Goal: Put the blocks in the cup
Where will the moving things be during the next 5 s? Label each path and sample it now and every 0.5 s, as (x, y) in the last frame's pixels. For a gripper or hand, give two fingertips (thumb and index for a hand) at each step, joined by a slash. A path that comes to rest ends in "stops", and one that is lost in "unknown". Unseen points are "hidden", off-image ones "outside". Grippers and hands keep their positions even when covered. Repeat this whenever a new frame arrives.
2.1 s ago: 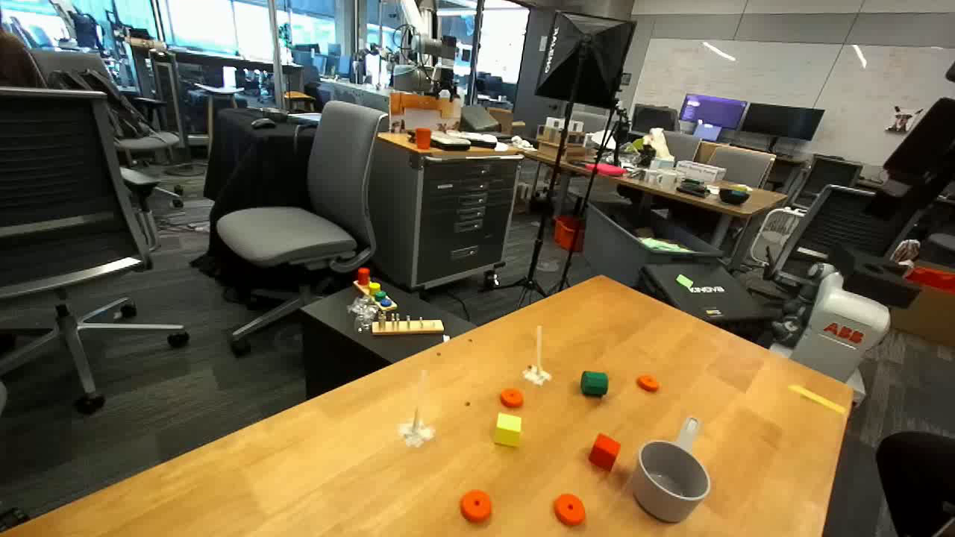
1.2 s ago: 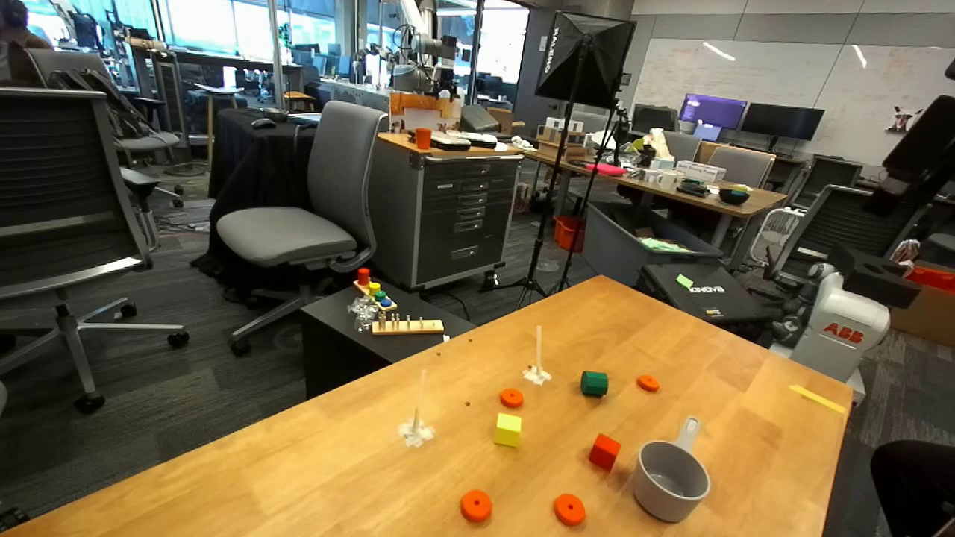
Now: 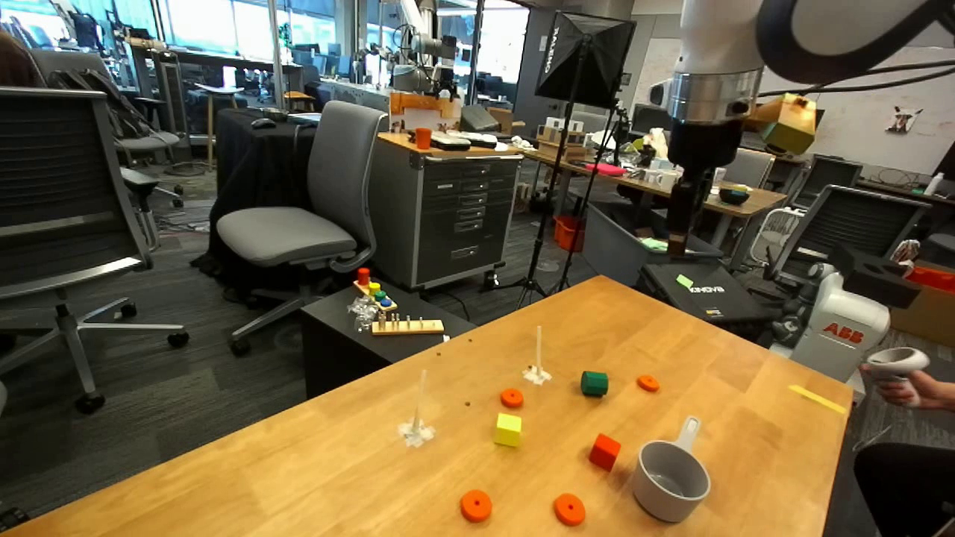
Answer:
operator's hand: (901, 365)/(868, 371) outside (933, 419)/(894, 428) outside outside outside (951, 445)/(922, 456) (947, 450)/(913, 462) (949, 452)/(914, 465) (951, 452)/(918, 466) (952, 453)/(923, 468)
gripper: (690, 226)/(676, 254) (680, 229)/(668, 257) (656, 261)/(659, 292) (626, 273)/(629, 303) (615, 269)/(611, 299) (617, 302)/(616, 333) (614, 333)/(620, 366) (598, 345)/(613, 378) (585, 352)/(599, 386) (589, 351)/(603, 384) (595, 359)/(609, 392)

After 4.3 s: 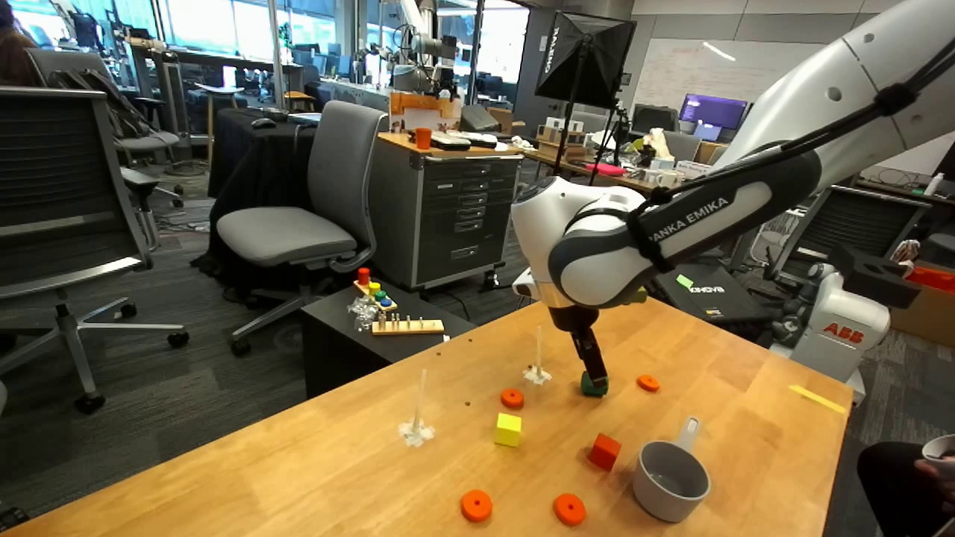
green block: (594, 383) (593, 383) (592, 382) (592, 380) (607, 360) (622, 339) (652, 348) (704, 400) (725, 413) (739, 417) (752, 420)
gripper: (586, 352)/(601, 385) (592, 354)/(606, 387) (599, 366)/(611, 394) (601, 373)/(607, 388) (596, 354)/(603, 369) (616, 314)/(625, 329) (650, 334)/(666, 352) (698, 386)/(725, 406) (723, 410)/(756, 432) (736, 406)/(771, 428) (738, 401)/(771, 424)

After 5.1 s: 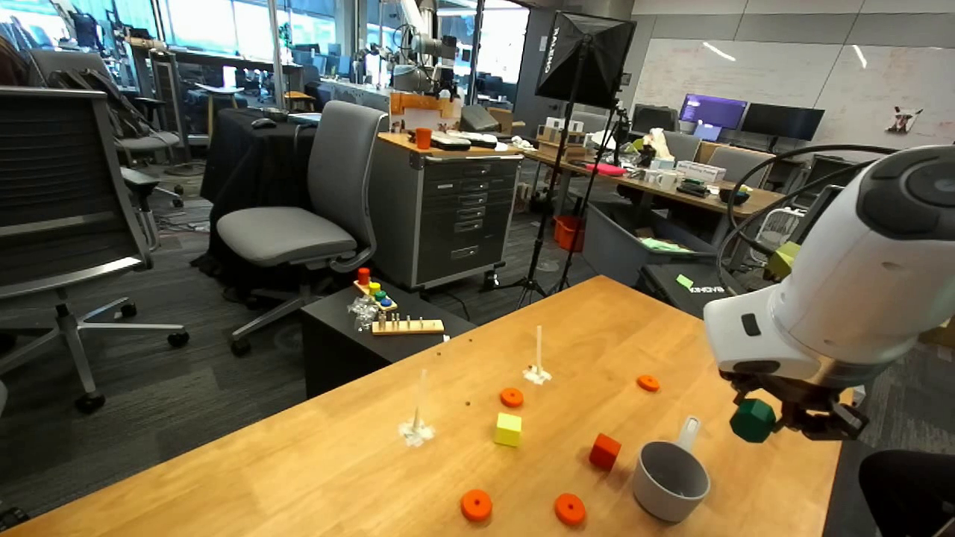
green block: (754, 421) (702, 407) (649, 393) (629, 393) (673, 424) (680, 446) (665, 483) stops
operator's hand: outside outside outside outside outside outside outside outside (943, 355)/(908, 359) (925, 358)/(890, 361) (906, 362)/(872, 364)
gripper: (739, 401)/(772, 424) (665, 332)/(684, 353) (609, 354)/(624, 376) (626, 376)/(644, 398) (670, 405)/(693, 428) (684, 411)/(710, 434) (671, 399)/(726, 448) (661, 377)/(709, 429) (619, 275)/(631, 313) (606, 267)/(611, 302) (558, 303)/(567, 341)

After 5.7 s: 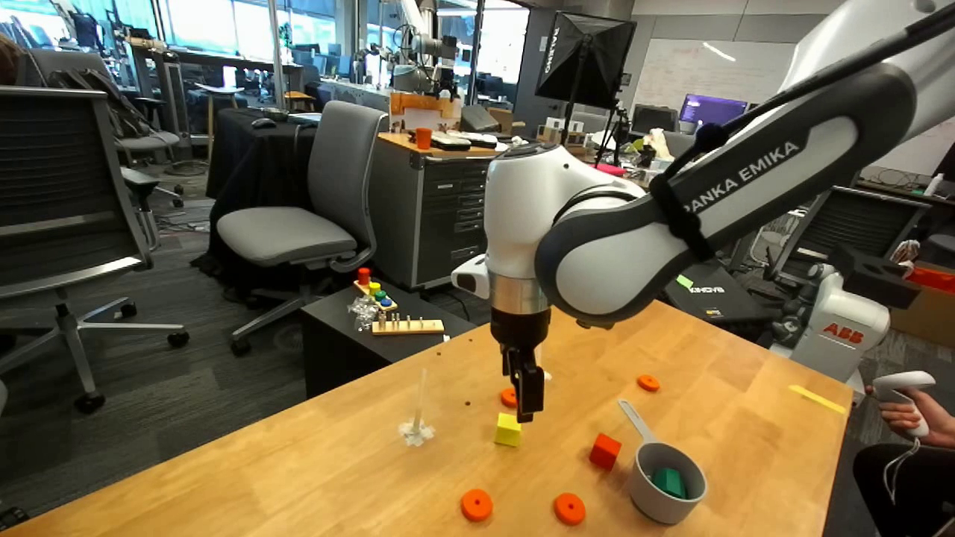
yellow block: (507, 430) (507, 430) (507, 430) (507, 430) (507, 429) (509, 425) (518, 450) (528, 471) (576, 442) (639, 412) (668, 436)
operator's hand: (903, 386)/(868, 389) (909, 385)/(875, 384) (912, 388)/(877, 386) (916, 389)/(886, 388) (920, 389)/(894, 389) (924, 386)/(898, 386) outside outside outside outside outside
gripper: (509, 376)/(524, 419) (501, 406)/(514, 451) (496, 407)/(502, 445) (497, 406)/(499, 451) (514, 399)/(505, 439) (513, 413)/(509, 431) (509, 421)/(506, 437) (527, 463)/(531, 483) (565, 430)/(574, 451) (633, 400)/(644, 419) (689, 424)/(704, 445)

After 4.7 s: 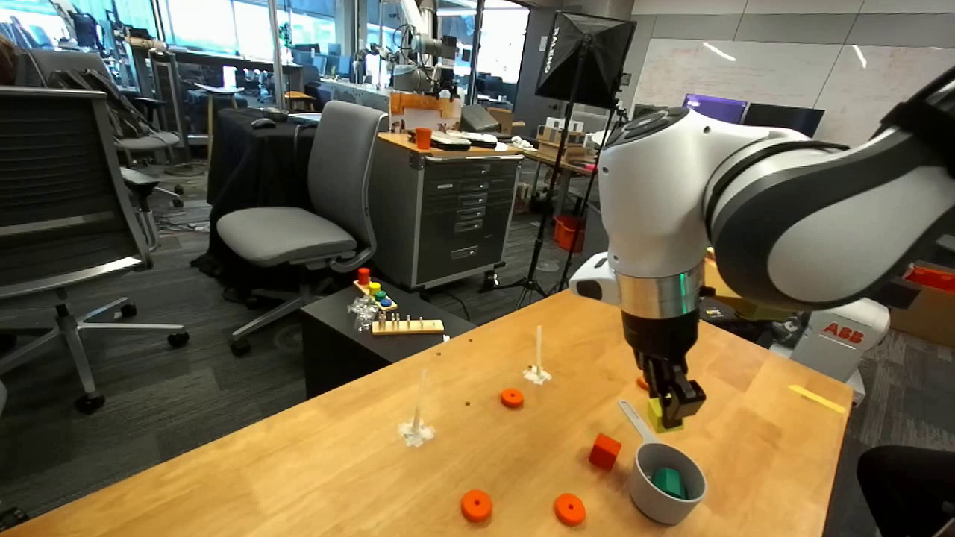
yellow block: (666, 415) (669, 447) (665, 468) (657, 470) stops
gripper: (656, 403)/(668, 422) (699, 432)/(715, 453) (689, 416)/(729, 466) (642, 377)/(674, 427) (607, 390)/(618, 437) (596, 414)/(597, 460) (594, 418)/(589, 462) (610, 421)/(605, 464) (619, 430)/(614, 474) (613, 429)/(608, 474) (611, 443)/(608, 471)

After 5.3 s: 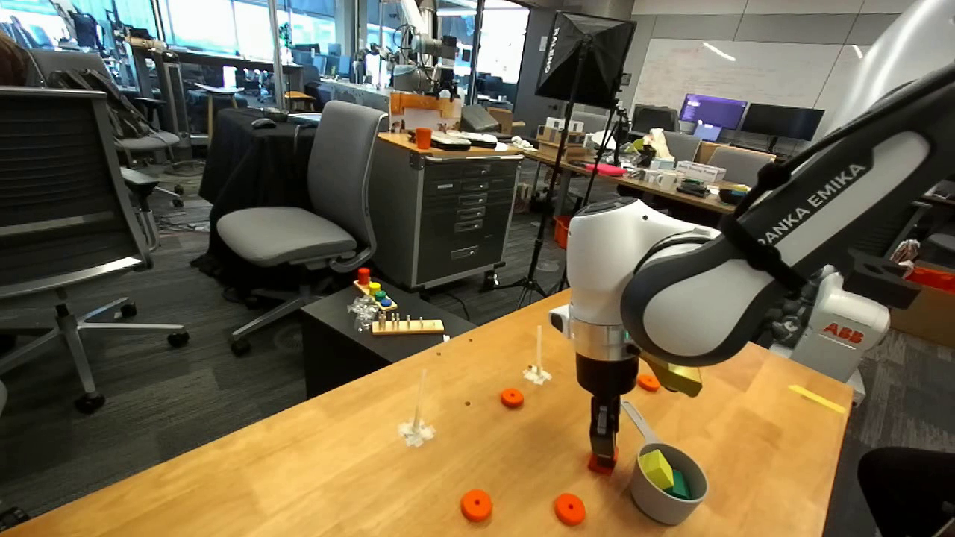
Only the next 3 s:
red block: (603, 456) (597, 456) (585, 423) (632, 425) (656, 441) (673, 459) (689, 477)
gripper: (607, 449)/(606, 465) (603, 447)/(602, 464) (586, 412)/(587, 429) (629, 407)/(634, 426) (683, 443)/(693, 463) (699, 445)/(718, 482) (690, 429)/(724, 487)

